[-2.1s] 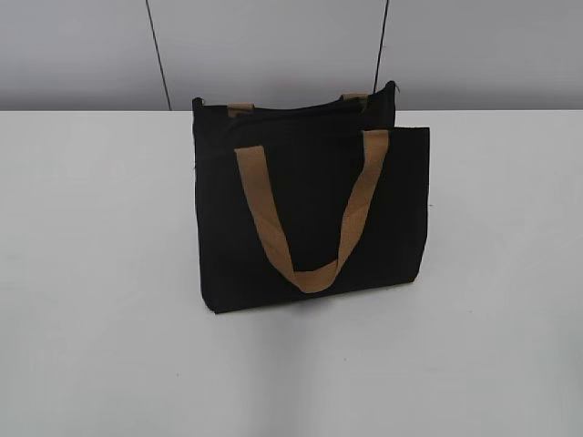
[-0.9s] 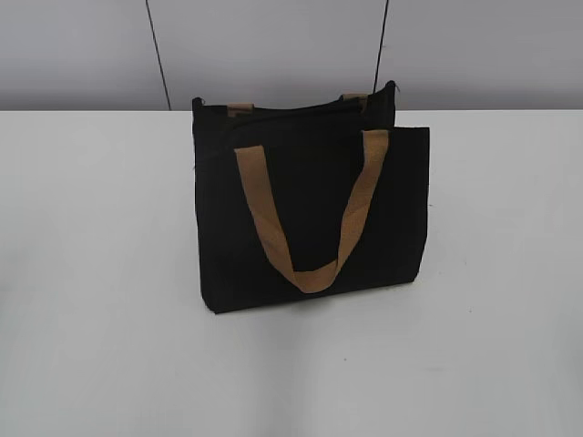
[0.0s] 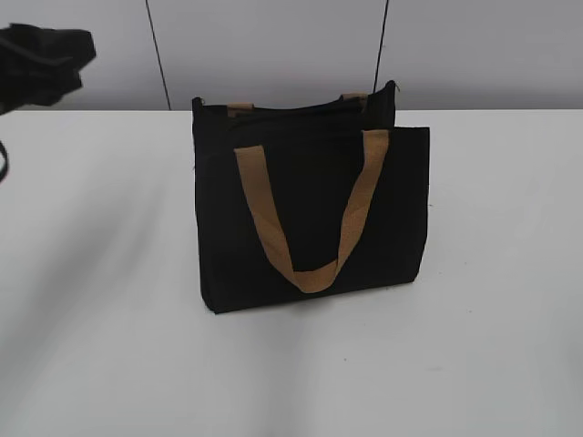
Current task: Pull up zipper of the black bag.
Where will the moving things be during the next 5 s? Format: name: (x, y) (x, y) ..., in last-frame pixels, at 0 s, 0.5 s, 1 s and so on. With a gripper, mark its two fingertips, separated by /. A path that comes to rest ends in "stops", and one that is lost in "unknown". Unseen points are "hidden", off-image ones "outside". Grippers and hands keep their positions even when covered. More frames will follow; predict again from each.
metal zipper pull with ring: hidden hidden hidden hidden hidden (171, 121) (202, 128) (212, 114) (215, 113) stops
robot's left gripper: (61, 41)/(90, 46) (118, 150)/(143, 158) (181, 213)/(199, 226) (208, 208)/(225, 223) (212, 208)/(213, 209) (180, 146)/(182, 147) (158, 94)/(159, 95) (154, 60)/(156, 61) (155, 54)/(157, 55) (163, 60)/(165, 61) (166, 50)/(167, 51)
robot's right gripper: outside outside outside outside outside outside outside outside outside (370, 210)/(390, 174) (268, 127)/(287, 100)

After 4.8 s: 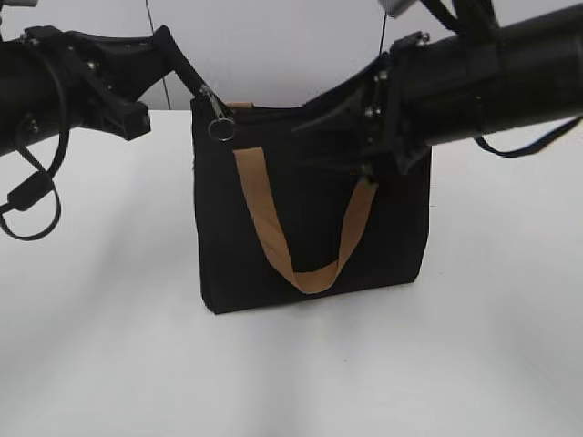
metal zipper pull with ring: (217, 116) (219, 115) (219, 114) (219, 115) (215, 116) (215, 115) (219, 113) (213, 112) (210, 116) (218, 116) (225, 125)
robot's left gripper: (165, 53)/(167, 54) (166, 50)/(167, 51) (166, 49)/(168, 50) (166, 49)/(168, 50) (166, 49)/(168, 49) (166, 49)/(168, 49) (166, 49)/(168, 49) (166, 51)/(168, 51) (166, 56)/(167, 57) (155, 97)/(156, 98) (129, 152)/(131, 153)
robot's right gripper: (290, 144)/(309, 115) (252, 118)/(270, 97) (232, 132)/(250, 112) (231, 143)/(250, 124) (227, 140)/(241, 125) (227, 144)/(241, 125) (223, 136)/(237, 114) (212, 135)/(226, 115) (223, 124)/(223, 123) (239, 123)/(239, 123) (245, 123)/(245, 123)

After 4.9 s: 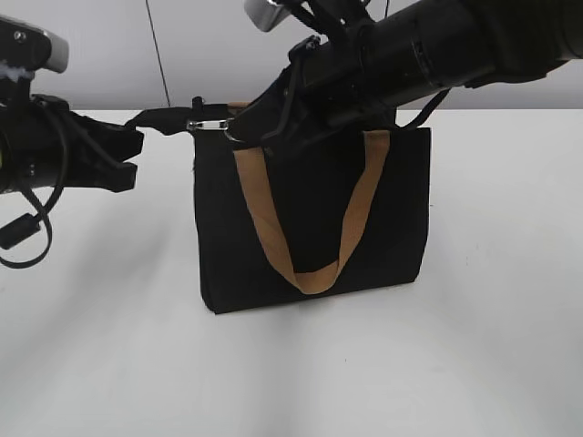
metal zipper pull with ring: (218, 127) (247, 120) (318, 108) (363, 113) (378, 116) (368, 118) stops
robot's left gripper: (135, 141)/(137, 142) (124, 160)/(125, 161) (124, 161)/(125, 161) (124, 161)/(125, 162) (112, 165)/(124, 170) (74, 201)/(114, 207) outside/(1, 218) outside outside stops
robot's right gripper: (244, 125)/(244, 125) (273, 116)/(273, 116) (346, 101)/(346, 101) (411, 112)/(411, 112) (400, 108)/(418, 98) (417, 159)/(441, 144) (475, 232)/(502, 206) outside outside stops

